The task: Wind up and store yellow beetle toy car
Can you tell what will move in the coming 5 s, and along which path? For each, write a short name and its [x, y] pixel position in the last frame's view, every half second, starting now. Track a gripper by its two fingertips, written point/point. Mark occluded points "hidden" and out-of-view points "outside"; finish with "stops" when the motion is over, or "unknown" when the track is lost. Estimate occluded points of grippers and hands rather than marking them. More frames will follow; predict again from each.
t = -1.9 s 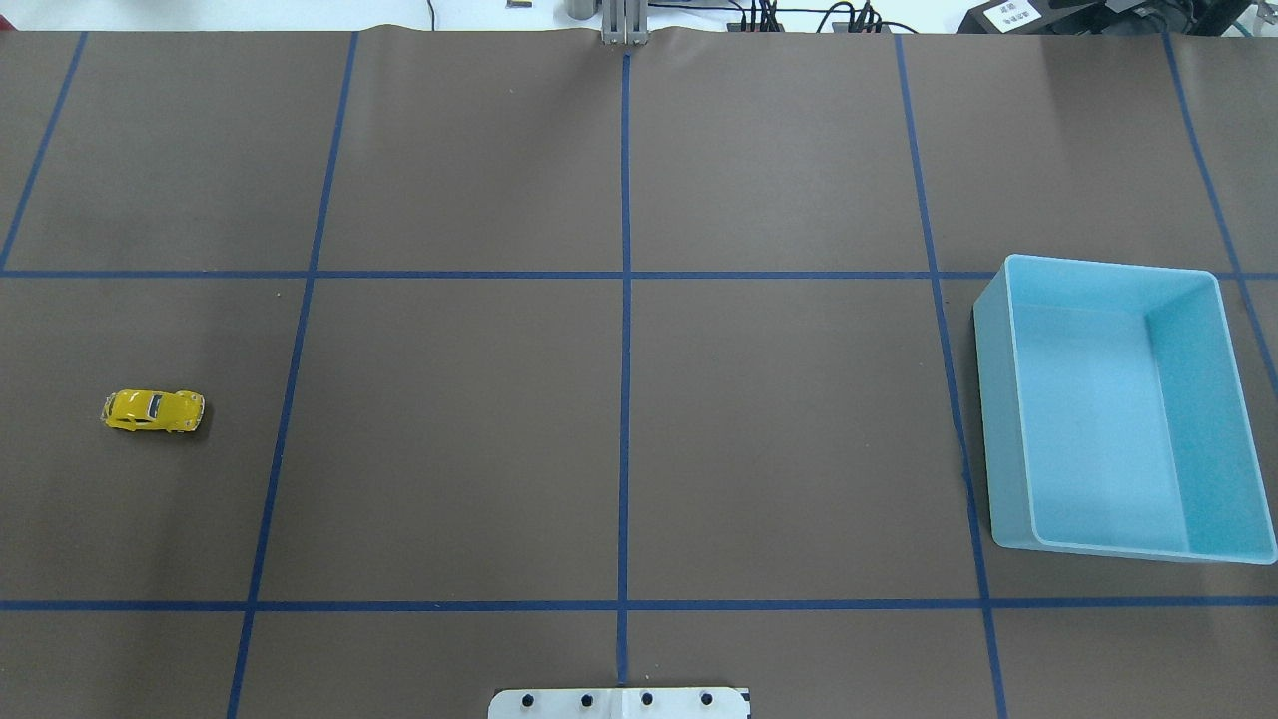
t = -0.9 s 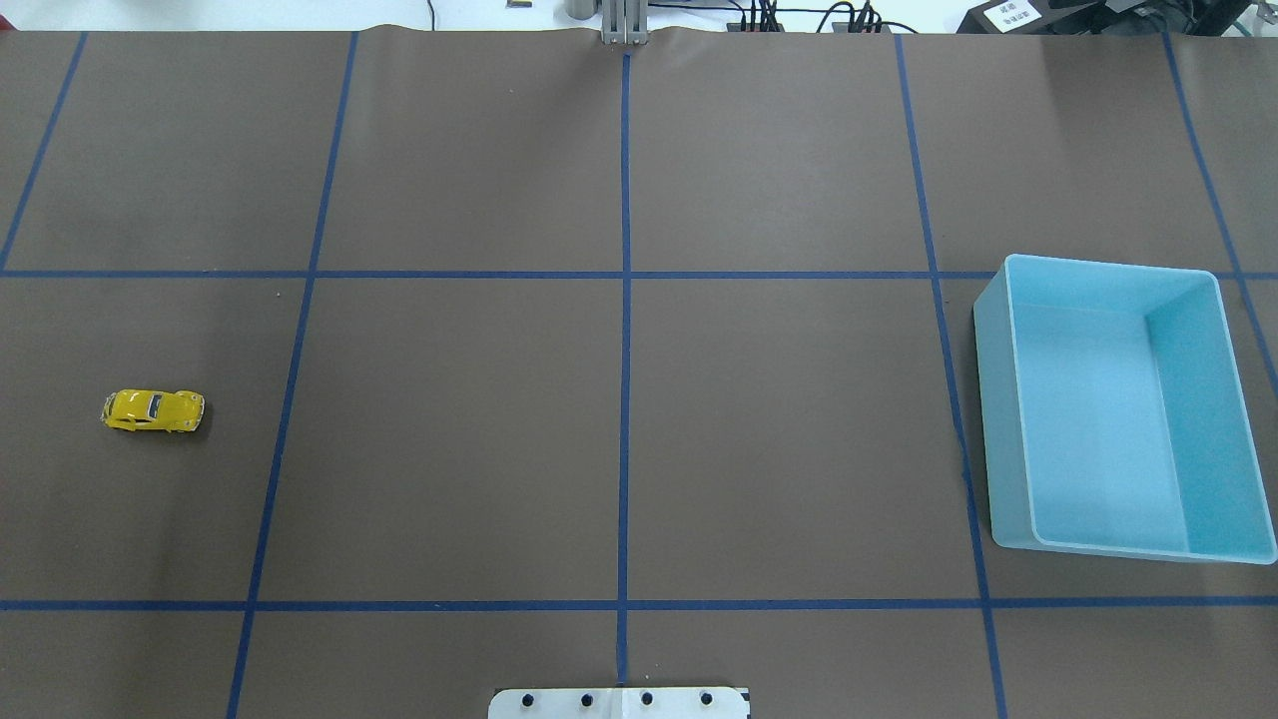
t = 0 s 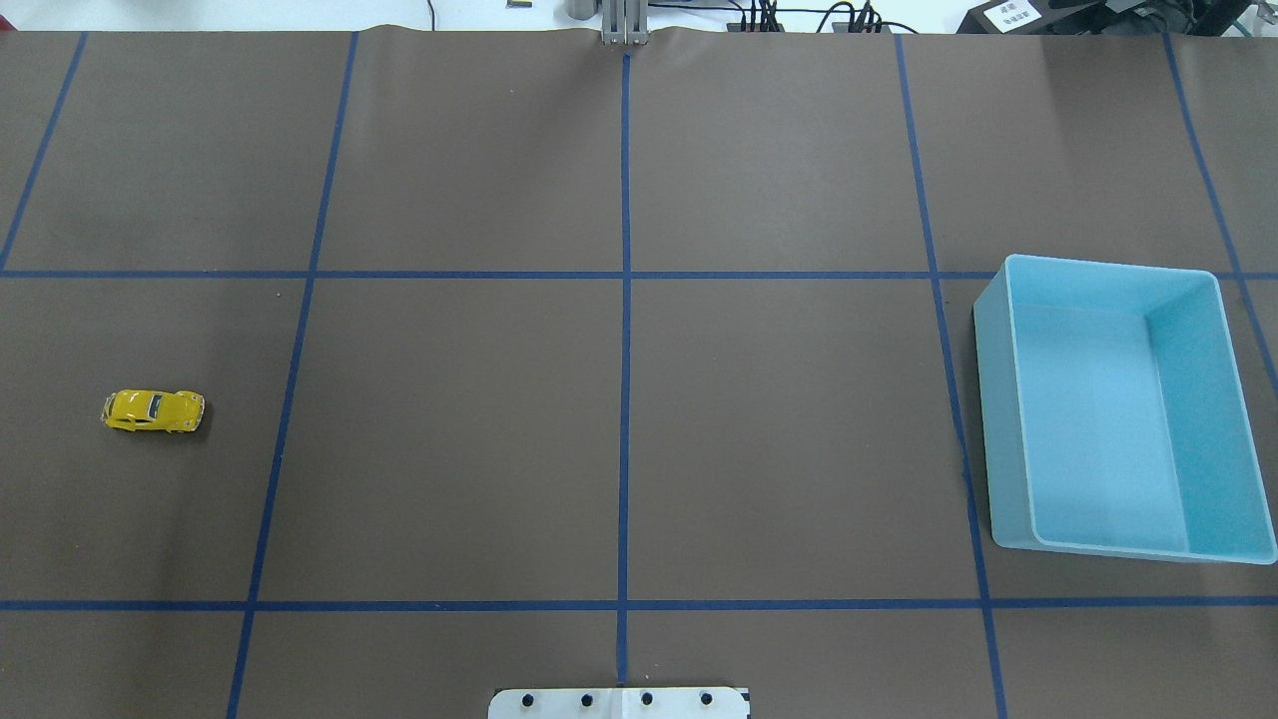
robot's left gripper: outside outside outside outside/[31, 330] [78, 312]/[95, 390] [138, 323]/[128, 400] [157, 346]/[137, 420] [155, 364]/[135, 436] [162, 370]/[142, 441] [167, 370]/[147, 440] [172, 371]/[152, 437]

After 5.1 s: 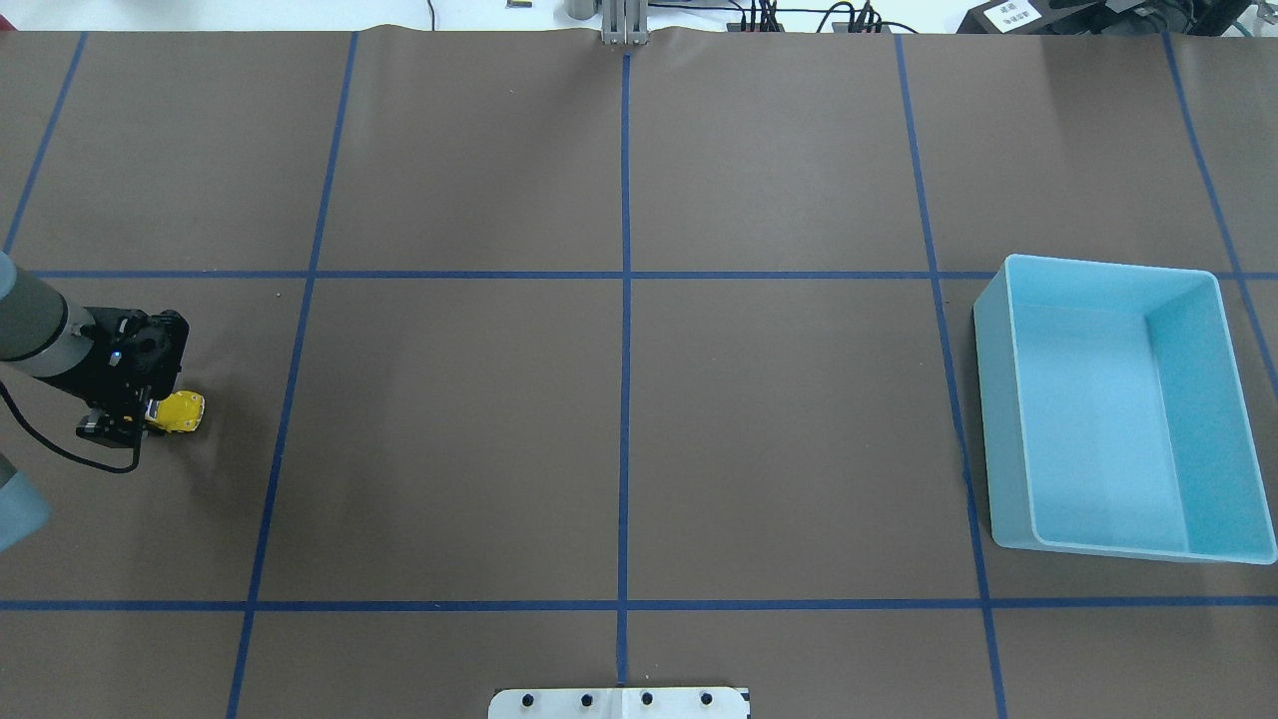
yellow beetle toy car: [154, 411] [164, 409] [167, 412] [172, 415] [177, 417] [174, 423] [171, 429] [159, 430] [142, 427] [120, 422] [86, 415]
robot's left gripper: [173, 373]/[154, 435] [179, 396]/[168, 429] [185, 406]/[173, 440] [185, 407]/[172, 441] [194, 406]/[183, 441] [192, 416]/[180, 450] [189, 421]/[177, 455] [171, 419]/[159, 454] [149, 415]/[137, 449] [124, 411]/[111, 444] [95, 406]/[81, 439]

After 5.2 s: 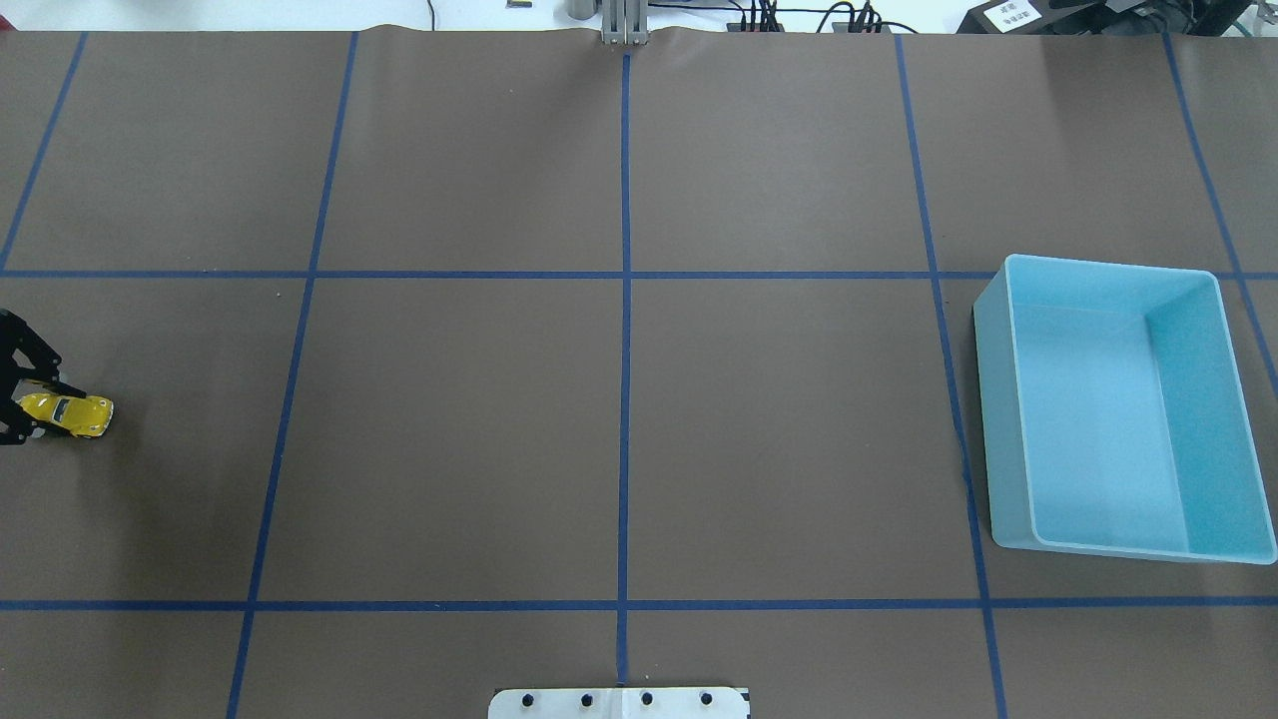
yellow beetle toy car: [66, 411] [31, 410] [81, 412] [139, 415] [469, 425] [704, 431] [915, 435] [937, 435] stops
robot's left gripper: [76, 403]/[60, 436] [41, 400]/[26, 433] outside outside outside outside outside/[10, 353] outside/[12, 330] outside outside outside
robot's right gripper: outside outside outside outside outside outside outside outside outside [1209, 259]/[1268, 227] [1044, 296]/[1086, 247]

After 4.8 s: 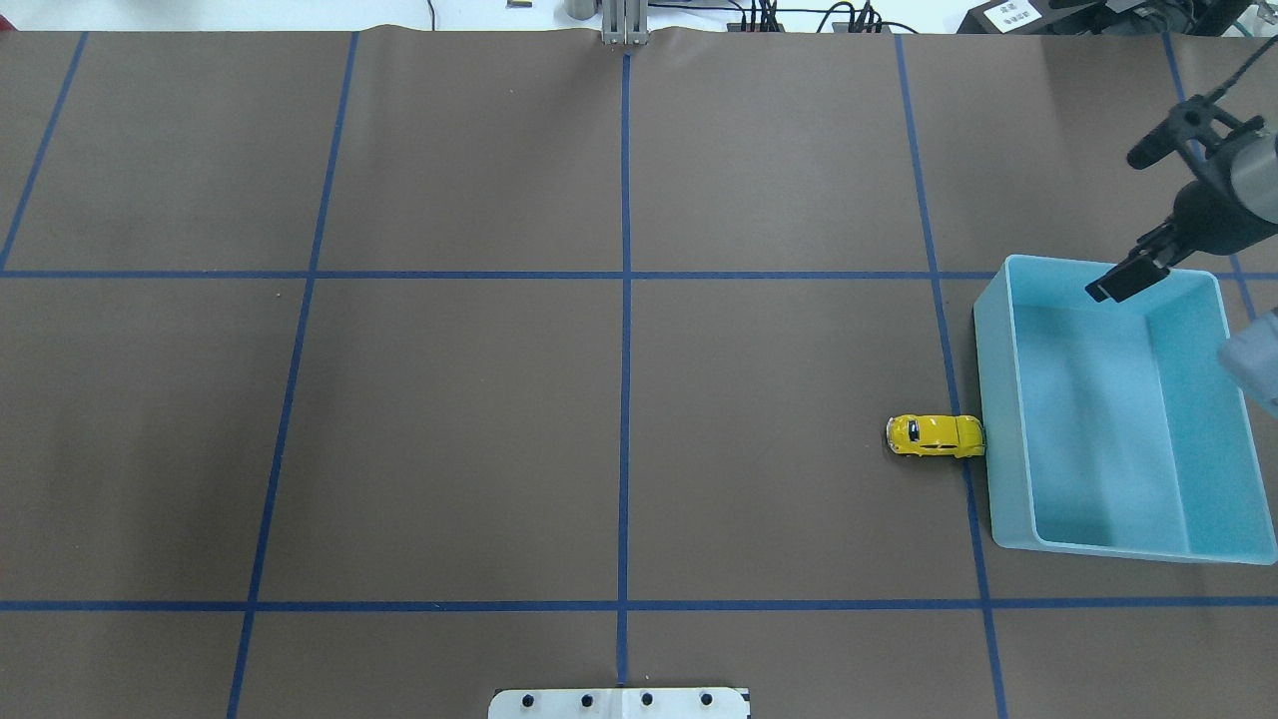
yellow beetle toy car: [937, 435] [937, 435] [937, 435] [937, 435] [937, 435] [937, 435] [937, 435] [937, 438] [938, 442] [946, 442] [1004, 420]
robot's right gripper: [1091, 294]/[1138, 250] [958, 295]/[994, 240] [923, 336]/[936, 270] [909, 388]/[912, 321] [906, 432]/[905, 363] [927, 469]/[922, 398] [932, 476]/[925, 403] [949, 487]/[940, 414] [949, 487]/[940, 419] [940, 472]/[934, 436] [929, 438]/[926, 400]

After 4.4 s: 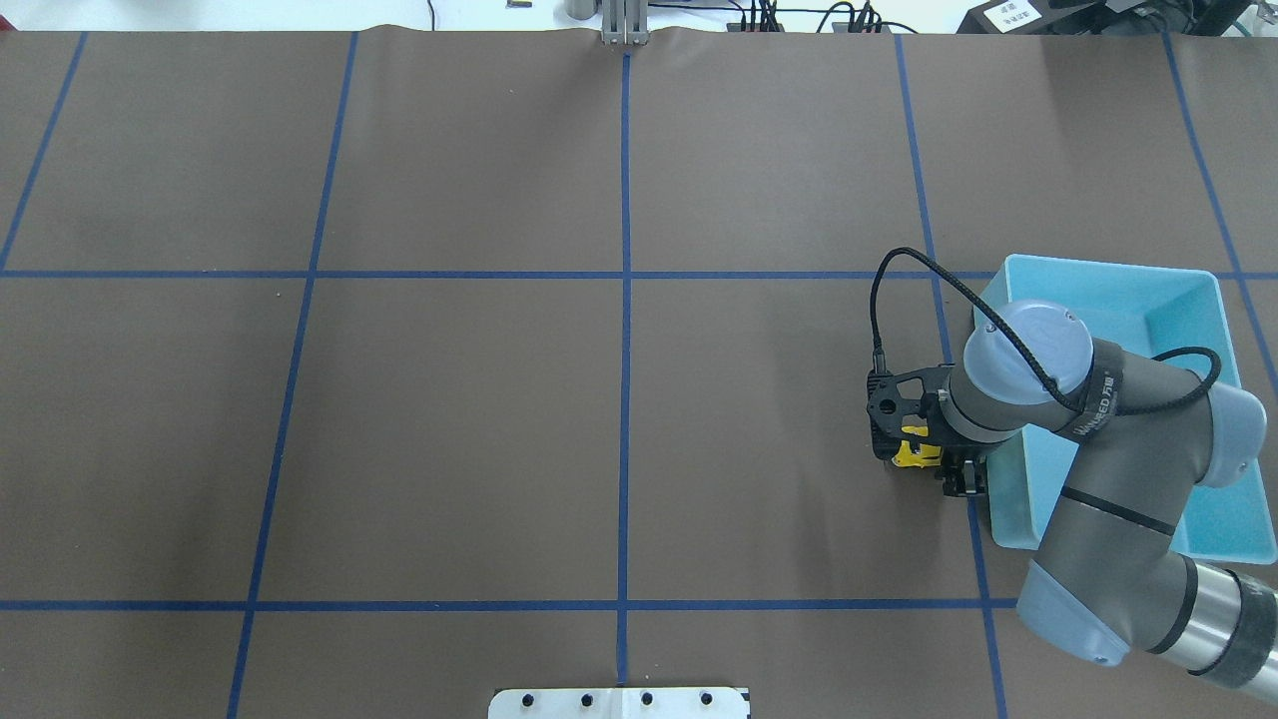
yellow beetle toy car: [939, 445] [997, 423] [1054, 401] [1118, 390] [1136, 395] [1120, 389] stops
robot's right gripper: [942, 474]/[935, 433] [930, 449]/[926, 412] [1005, 402]/[1001, 360] [1129, 412]/[1122, 373] [1147, 421]/[1140, 380] [1165, 417]/[1157, 346] outside outside outside outside outside

